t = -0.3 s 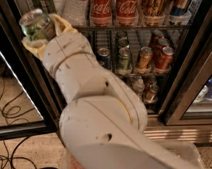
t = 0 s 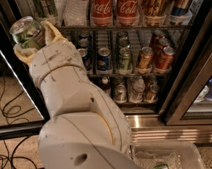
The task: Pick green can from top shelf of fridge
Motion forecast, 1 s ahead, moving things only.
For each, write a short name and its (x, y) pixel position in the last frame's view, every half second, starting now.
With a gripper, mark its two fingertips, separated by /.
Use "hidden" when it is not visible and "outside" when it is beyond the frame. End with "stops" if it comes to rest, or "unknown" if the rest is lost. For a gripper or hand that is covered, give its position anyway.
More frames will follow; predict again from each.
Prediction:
green soda can: (28, 35) (33, 36) (41, 42)
robot gripper: (17, 46)/(44, 22) (20, 47)/(48, 24) (28, 52)/(57, 29)

